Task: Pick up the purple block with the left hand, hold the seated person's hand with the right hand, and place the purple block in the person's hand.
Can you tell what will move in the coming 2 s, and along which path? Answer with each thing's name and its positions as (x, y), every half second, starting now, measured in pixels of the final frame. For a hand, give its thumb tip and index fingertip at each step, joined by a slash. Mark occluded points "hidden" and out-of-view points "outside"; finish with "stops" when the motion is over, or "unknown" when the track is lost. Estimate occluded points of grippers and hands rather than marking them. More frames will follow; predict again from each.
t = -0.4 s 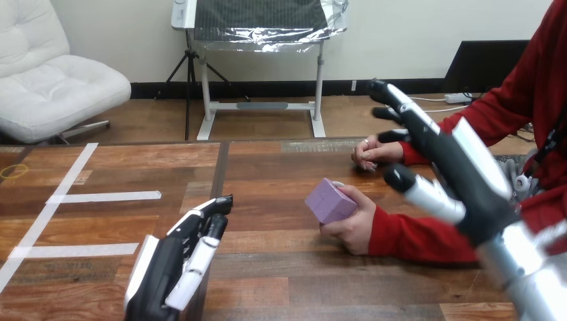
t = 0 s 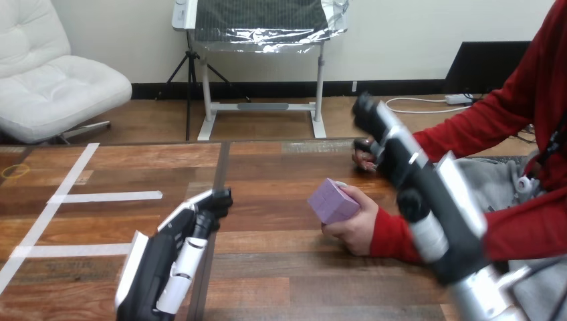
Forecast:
left robot hand: (206, 215)/(229, 194) (193, 207)/(224, 169) (179, 200)/(222, 155) (180, 197)/(215, 152) (181, 194)/(207, 149)
right robot hand: (406, 196)/(362, 98) (392, 229)/(344, 157) (404, 247)/(358, 178) (410, 248)/(363, 173) (416, 249)/(368, 169)

